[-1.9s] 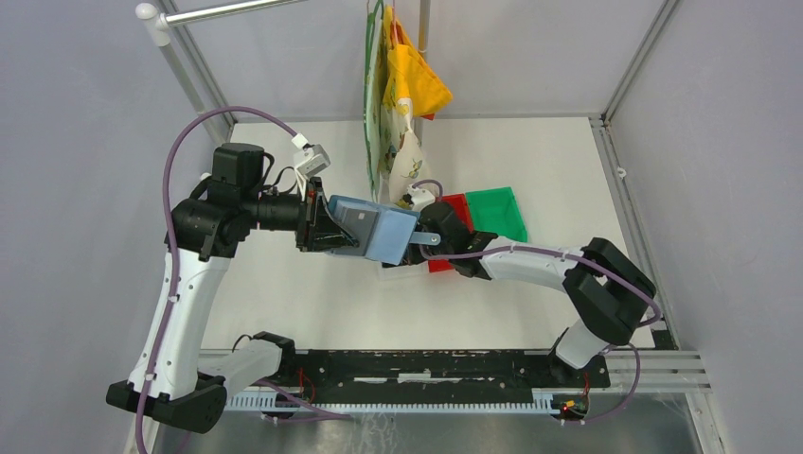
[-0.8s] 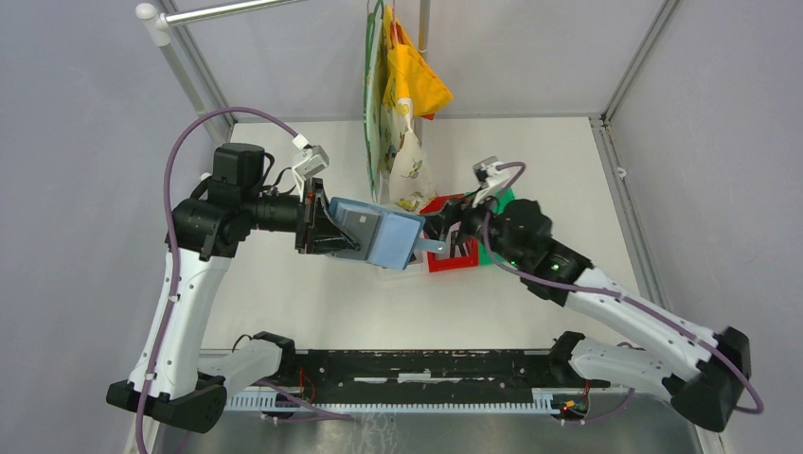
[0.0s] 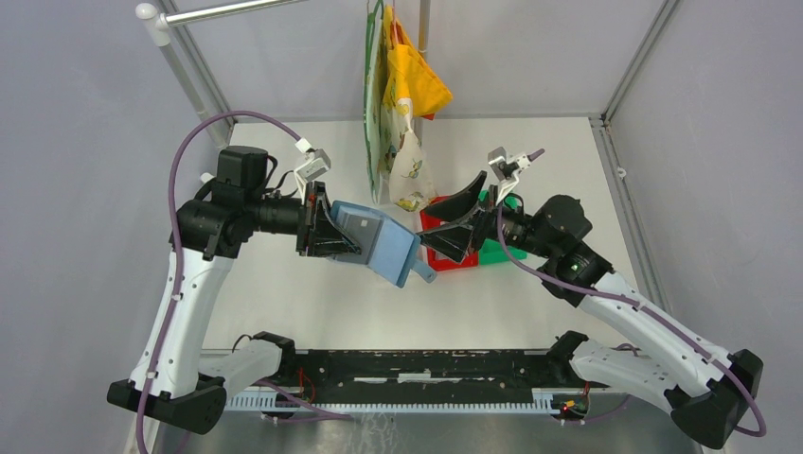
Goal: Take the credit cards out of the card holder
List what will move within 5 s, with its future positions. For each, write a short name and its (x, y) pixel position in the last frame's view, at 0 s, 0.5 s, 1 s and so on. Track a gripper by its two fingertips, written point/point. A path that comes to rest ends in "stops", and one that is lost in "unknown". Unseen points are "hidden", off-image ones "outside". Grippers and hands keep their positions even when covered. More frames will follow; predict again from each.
robot's right gripper: (415, 235)/(424, 210) (422, 228)/(429, 199) (387, 257)/(393, 233) (381, 247)/(384, 239) (388, 240)/(388, 239) (395, 242)/(395, 242) (395, 243)/(395, 243) (395, 247)/(395, 247) (390, 250)/(390, 250) stops

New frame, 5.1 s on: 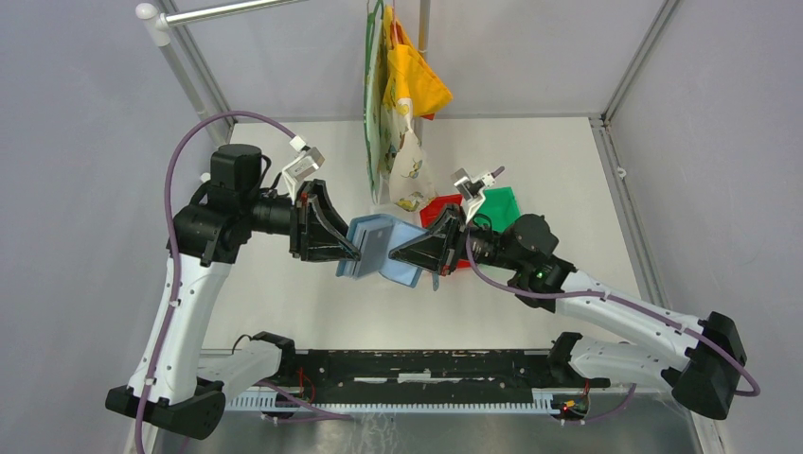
robot's right gripper: (389, 253)/(389, 253) (384, 253)/(384, 253) (379, 251)/(379, 250) (385, 252)/(385, 252) (389, 256)/(389, 255) (392, 263)/(392, 262) (393, 264)/(393, 263) (384, 264)/(383, 264) (397, 268)/(395, 247) (410, 244)/(413, 206) (384, 257)/(382, 230)

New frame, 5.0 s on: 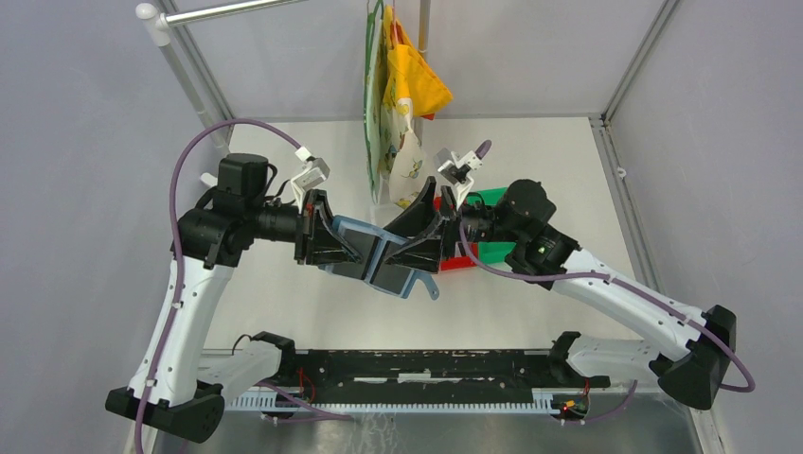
blue card holder: (373, 256) (375, 261) (378, 266) (377, 265) (376, 265) (372, 253) (370, 234) (372, 233) (370, 232) stops
black credit card: (354, 252) (355, 259) (356, 264) (356, 263) (355, 262) (356, 252) (359, 234) stops
robot's left gripper: (363, 253)/(363, 257) (363, 247)/(363, 262) (366, 251)/(363, 267) (365, 256)/(363, 264) (364, 254)/(363, 260) (364, 244)/(365, 247) (365, 224)/(367, 227) (367, 225)/(369, 227) (367, 225)/(369, 227) (367, 221)/(369, 224) (367, 218)/(368, 220)
robot's right gripper: (384, 257)/(381, 232) (380, 257)/(380, 257) (384, 252)/(384, 252) (384, 253)/(384, 252) (382, 256)/(382, 256) (392, 239)/(394, 216) (385, 261)/(386, 245) (376, 260)/(376, 246) (371, 258)/(371, 247) (366, 250)/(365, 248) (364, 243)/(364, 243)

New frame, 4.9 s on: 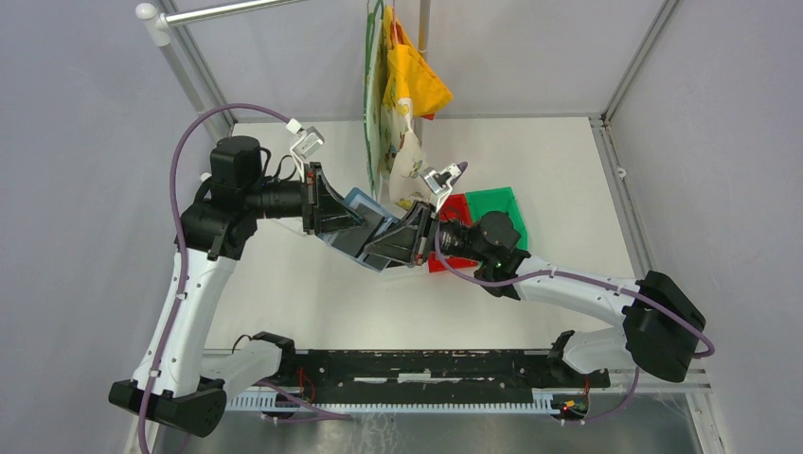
black credit card: (358, 229) (361, 222) (364, 223) (363, 222) (356, 218) (360, 222) (363, 223) (373, 229) (376, 228) (409, 224) (446, 219)
robot's right gripper: (365, 246)/(364, 244) (367, 237)/(367, 237) (376, 236)/(376, 236) (374, 240)/(374, 233) (366, 230)/(367, 228) (368, 231)/(368, 231) (374, 235)/(374, 235) (377, 238)/(377, 238) (372, 239)/(372, 235) (399, 238)/(399, 238) (446, 230)/(446, 230)

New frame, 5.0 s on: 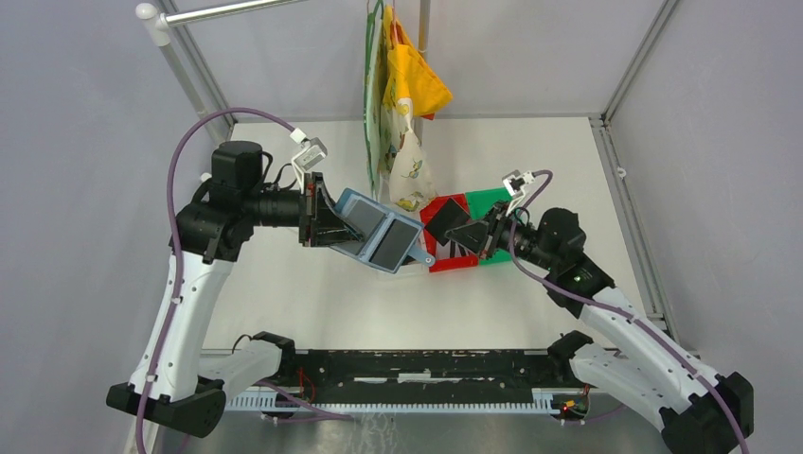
blue card holder: (376, 231) (373, 232) (373, 232) (373, 233) (373, 233) (373, 231) (374, 210) (375, 195) (374, 205) (369, 241) (364, 277)
black credit card: (447, 221) (424, 246) hidden hidden hidden hidden (401, 248) (401, 248) (401, 248) hidden (401, 248)
robot's left gripper: (364, 232)/(365, 235) (360, 232)/(361, 236) (359, 232)/(360, 237) (359, 234)/(360, 238) (359, 234)/(360, 239) (359, 232)/(360, 237) (359, 207)/(361, 212) (362, 195)/(364, 199) (360, 198)/(367, 216) (344, 208)/(357, 242) (349, 240)/(354, 273)
robot's right gripper: (446, 232)/(446, 232) (413, 251)/(413, 251) (403, 250)/(403, 250) (400, 252)/(400, 251) (396, 249)/(409, 242) (401, 252)/(422, 238) (418, 266)/(430, 243) (401, 245)/(402, 218) (396, 228)/(396, 227) (392, 253)/(392, 253) (388, 285)/(388, 285)

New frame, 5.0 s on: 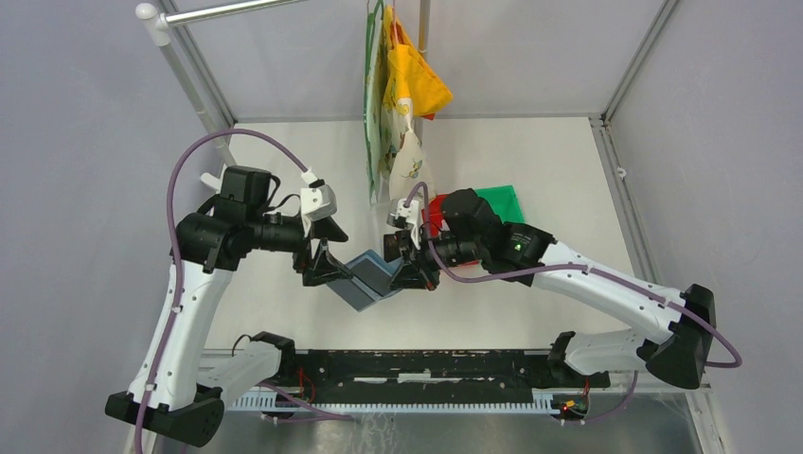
blue card holder: (364, 280) (341, 281) (351, 253) (359, 237) (360, 246) (360, 260) (365, 270) (369, 278) (372, 278) (373, 268) (373, 246)
robot's left gripper: (349, 239)/(354, 273) (353, 267)/(353, 279) (361, 259)/(361, 259) (365, 221)/(365, 221) (365, 223)/(365, 223) (364, 240)/(365, 250) (362, 262)/(362, 264) (362, 261)/(361, 264) (361, 258)/(359, 271) (361, 270)/(361, 270) (364, 239)/(364, 239)
robot's right gripper: (389, 285)/(389, 285) (367, 285)/(367, 285) (368, 287)/(373, 259) (374, 257)/(380, 228) (368, 242)/(368, 241) (368, 259)/(368, 259) (372, 267)/(372, 267) (376, 273)/(376, 273) (378, 272)/(378, 272) (378, 277)/(378, 269) (399, 232)/(409, 210)

